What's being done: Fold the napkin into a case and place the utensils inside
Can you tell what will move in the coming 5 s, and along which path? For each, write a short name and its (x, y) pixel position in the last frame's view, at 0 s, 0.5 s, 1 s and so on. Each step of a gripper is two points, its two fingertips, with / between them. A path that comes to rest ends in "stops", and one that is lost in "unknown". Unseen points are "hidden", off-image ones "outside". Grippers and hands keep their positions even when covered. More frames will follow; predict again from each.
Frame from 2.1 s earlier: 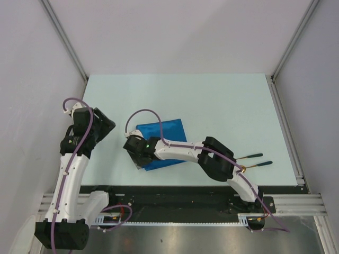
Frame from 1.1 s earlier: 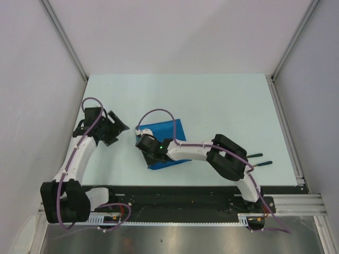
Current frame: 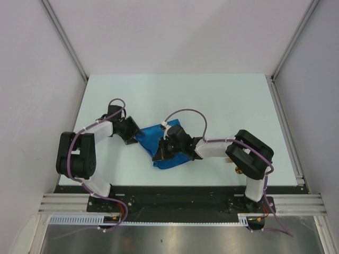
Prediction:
blue cloth napkin: (165, 144) (168, 145) (172, 145) (175, 145) (178, 145) (179, 144) (180, 145) (182, 147) stops
robot's left gripper: (138, 141)/(145, 135) (146, 132)/(146, 132) (156, 133)/(156, 133) (162, 132)/(162, 132) (167, 131)/(167, 131) (168, 128)/(168, 128) (169, 130)/(169, 130) (175, 132)/(175, 132) (177, 134)/(177, 134) (179, 133)/(179, 133) (181, 134)/(181, 134)
robot's right gripper: (154, 159)/(154, 159) (160, 159)/(160, 159) (168, 160)/(168, 160) (174, 160)/(174, 160) (176, 162)/(179, 162) (183, 134)/(190, 135) (180, 134)/(181, 135) (176, 132)/(176, 132) (176, 130)/(176, 130) (184, 129)/(188, 130) (179, 152)/(186, 152)

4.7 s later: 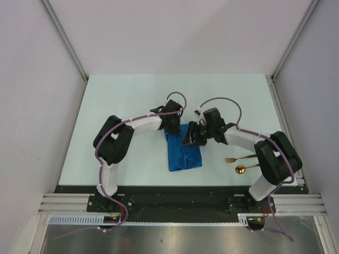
robot's left gripper: (180, 134)/(180, 134) (181, 135)/(181, 135) (180, 136)/(185, 134) (171, 134)/(177, 134) (178, 156)/(179, 156) (170, 133)/(175, 133) (167, 120)/(169, 120) (171, 120)/(173, 119) (176, 123)/(177, 123) (177, 127)/(178, 126) (181, 133)/(182, 133)
robot's right gripper: (182, 143)/(188, 144) (178, 151)/(184, 152) (181, 153)/(181, 153) (181, 152)/(181, 152) (180, 151)/(183, 152) (181, 140)/(184, 141) (175, 134)/(175, 134) (181, 132)/(181, 132) (184, 130)/(184, 130) stops

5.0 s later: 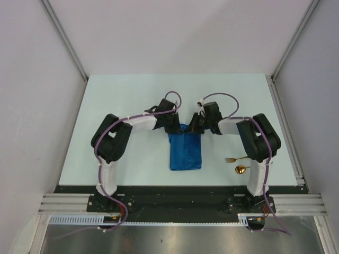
robot's left gripper: (181, 133)/(182, 133) (172, 123)/(174, 122) (168, 129)/(169, 128) (171, 133)/(174, 132) (170, 135)/(175, 134) (168, 155)/(172, 155) (162, 130)/(168, 127) (168, 131)/(171, 129) (168, 129)/(172, 127) (165, 129)/(172, 127) (168, 125)/(171, 124)
robot's right gripper: (185, 132)/(185, 132) (183, 124)/(184, 124) (181, 128)/(181, 128) (182, 128)/(183, 128) (185, 128)/(190, 129) (185, 132)/(188, 132) (185, 129)/(185, 129) (184, 129)/(184, 129) (182, 129)/(182, 129) (183, 126)/(185, 127) (179, 122)/(179, 123)

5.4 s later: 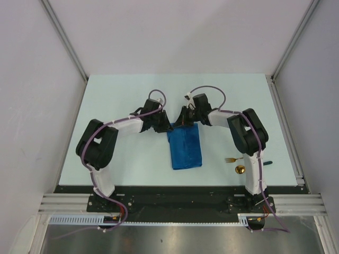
robot's left gripper: (172, 130)/(173, 130) (171, 133)/(174, 132) (180, 158)/(182, 158) (173, 161)/(178, 161) (195, 157)/(210, 163) (195, 160)/(205, 166) (196, 164)/(196, 164) (188, 161)/(188, 161) (186, 159)/(186, 159) stops
robot's right gripper: (174, 126)/(174, 126) (176, 125)/(177, 125) (189, 146)/(191, 147) (192, 152)/(196, 153) (222, 135)/(233, 145) (230, 137)/(240, 148) (221, 138)/(231, 147) (203, 141)/(213, 148) (192, 141)/(201, 148) (187, 140)/(193, 145) (188, 140)/(190, 142)

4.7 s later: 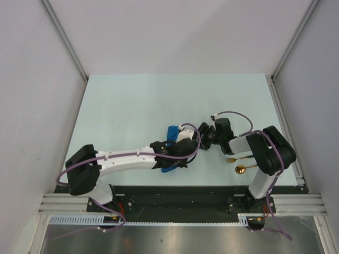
blue cloth napkin: (180, 149) (180, 149) (179, 149) (179, 149) (179, 149) (178, 149) (177, 150) (177, 152) (178, 152) (174, 151) (172, 151)
robot's left gripper: (184, 160)/(184, 160) (184, 163)/(186, 163) (178, 140)/(180, 140) (176, 146)/(176, 146) (180, 144)/(180, 144) (175, 145)/(176, 145) (163, 146)/(163, 146) (168, 146)/(168, 146) (169, 148)/(169, 148) (168, 148)/(168, 148) (162, 151)/(163, 151)
robot's right gripper: (187, 139)/(191, 144) (189, 140)/(189, 140) (189, 140)/(189, 140) (185, 139)/(185, 139) (180, 138)/(180, 138) (179, 139)/(179, 139) (180, 139)/(180, 139) (180, 140)/(180, 140) (176, 140)/(178, 140) (171, 138)/(172, 138) (169, 141)/(172, 141)

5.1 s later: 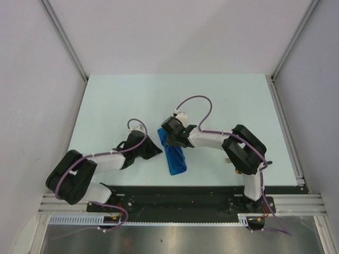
robot's left gripper: (160, 151)/(161, 151) (151, 150)/(153, 148) (151, 141)/(159, 137) (155, 136)/(165, 132) (157, 137)/(165, 134) (159, 133)/(163, 131) (159, 135)/(163, 133) (158, 138)/(160, 137) (152, 138)/(158, 135) (153, 137)/(159, 133) (154, 136)/(161, 131)
robot's right gripper: (169, 141)/(173, 142) (160, 140)/(167, 140) (160, 137)/(168, 138) (167, 143)/(174, 144) (172, 132)/(177, 133) (168, 129)/(172, 130) (168, 130)/(168, 130) (163, 132)/(163, 132) (161, 133)/(161, 133) (160, 134)/(160, 134) (157, 138)/(158, 138)

